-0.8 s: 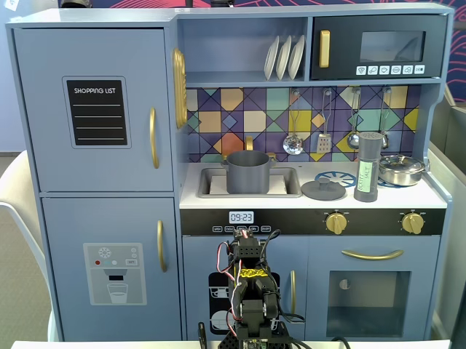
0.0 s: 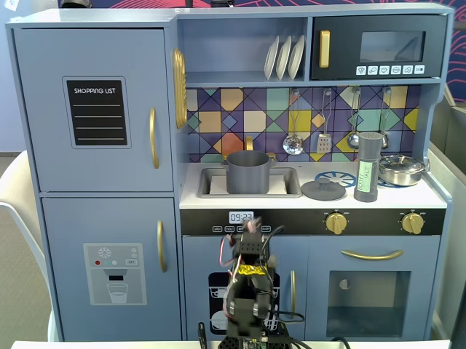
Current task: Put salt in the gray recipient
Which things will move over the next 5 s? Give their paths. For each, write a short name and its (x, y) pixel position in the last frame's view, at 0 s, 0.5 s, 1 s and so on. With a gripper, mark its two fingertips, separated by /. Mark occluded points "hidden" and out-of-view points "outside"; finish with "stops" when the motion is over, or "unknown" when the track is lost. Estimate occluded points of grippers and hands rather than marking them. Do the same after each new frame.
gray salt shaker with green label: (368, 167) (368, 167) (368, 167) (368, 167) (370, 165) (351, 151) (294, 129) (243, 128) (231, 130) (230, 125) (228, 120)
black robot gripper: (256, 225)/(253, 225) (321, 191)/(313, 193) (364, 164)/(344, 169) (379, 164)/(357, 164) (384, 161)/(361, 162) (364, 150)/(343, 146) (298, 134)/(290, 120) (243, 135)/(249, 118) (233, 137)/(241, 121) (232, 133)/(240, 116) (230, 128)/(240, 111)

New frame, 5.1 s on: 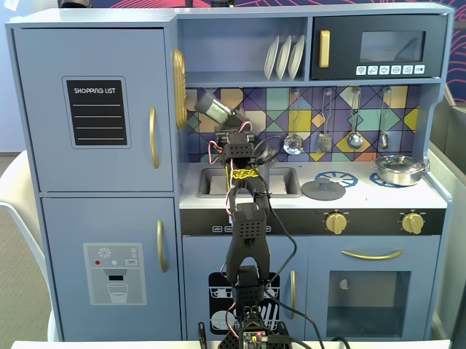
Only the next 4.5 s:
gray salt shaker with green label: (228, 119) (279, 133) (330, 148) (371, 161) (373, 166) stops
black robot gripper: (230, 127)/(240, 110) (286, 136)/(283, 126) (342, 144)/(327, 141) (387, 154)/(362, 156) (389, 159)/(364, 162) (390, 162)/(364, 164) (356, 174)/(342, 174) (321, 192)/(312, 192) (287, 212)/(281, 211) (254, 231)/(250, 231)

